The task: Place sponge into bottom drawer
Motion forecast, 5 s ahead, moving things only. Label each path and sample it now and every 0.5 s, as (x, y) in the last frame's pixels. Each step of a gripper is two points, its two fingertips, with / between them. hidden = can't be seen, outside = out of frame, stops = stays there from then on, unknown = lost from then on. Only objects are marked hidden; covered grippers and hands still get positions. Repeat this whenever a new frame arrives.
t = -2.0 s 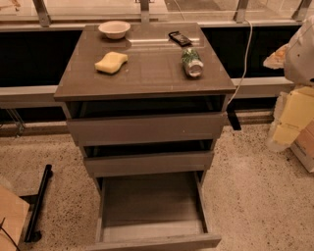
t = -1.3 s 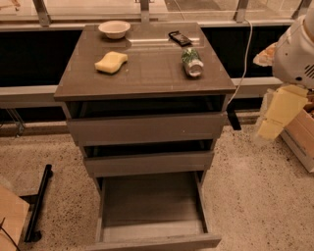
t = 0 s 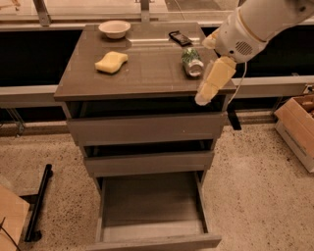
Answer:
robot gripper: (201, 101)/(203, 44) (196, 99)/(201, 42) (176, 88)/(188, 36) (155, 74)/(173, 29) (137, 65)/(158, 26) (128, 64)/(148, 28) (119, 63)/(137, 29) (109, 65)/(126, 37) (101, 70)/(118, 45) (96, 71)/(110, 53) (99, 68)/(107, 55)

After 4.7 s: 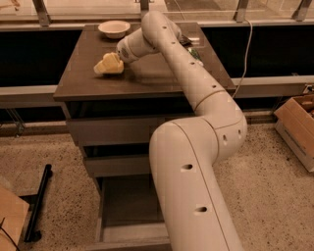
yellow sponge: (112, 64) (113, 63) (118, 58) (124, 54) (127, 57) (131, 66) (136, 74) (144, 117) (151, 149) (156, 169) (155, 172)
robot gripper: (97, 70)/(107, 55) (100, 66)/(107, 55) (106, 58)/(112, 50) (112, 53)/(117, 45) (113, 57)/(120, 47) (116, 63)/(125, 52) (118, 70)/(129, 56) (127, 111)/(137, 99) (137, 143)/(144, 135) (144, 163)/(149, 157) (143, 165)/(148, 159)

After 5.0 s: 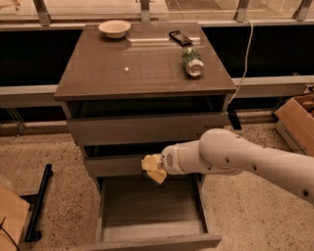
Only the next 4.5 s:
yellow sponge: (155, 172) (158, 175) (160, 180) (162, 184) (164, 189) (167, 197) (169, 205) (171, 210) stops
robot gripper: (143, 165)/(148, 159) (147, 170)/(151, 164) (150, 175)/(153, 169) (152, 179)/(155, 174) (154, 183)/(158, 179) (157, 192)/(160, 188) (159, 200)/(163, 197) (164, 205)/(167, 201) stops

